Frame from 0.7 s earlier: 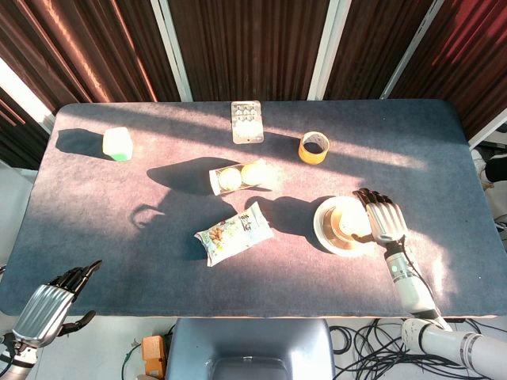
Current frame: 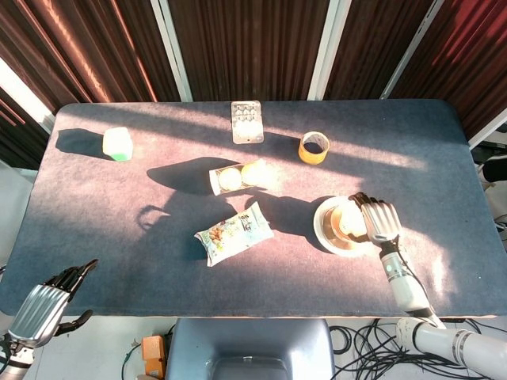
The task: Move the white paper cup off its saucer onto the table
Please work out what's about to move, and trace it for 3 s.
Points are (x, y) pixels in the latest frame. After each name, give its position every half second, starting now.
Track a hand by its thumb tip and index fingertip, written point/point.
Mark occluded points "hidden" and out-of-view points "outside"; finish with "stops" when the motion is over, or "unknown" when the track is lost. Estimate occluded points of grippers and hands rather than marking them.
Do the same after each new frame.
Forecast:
white paper cup: (353, 220) (351, 222) (326, 230) (288, 262) (285, 262) (289, 259) (289, 259)
right robot hand: (350, 235)/(349, 198) (348, 230)/(350, 210) (330, 245)/(328, 218) (284, 272)/(281, 249) (286, 276)/(276, 240) (316, 273)/(309, 222) (353, 267)/(354, 214)

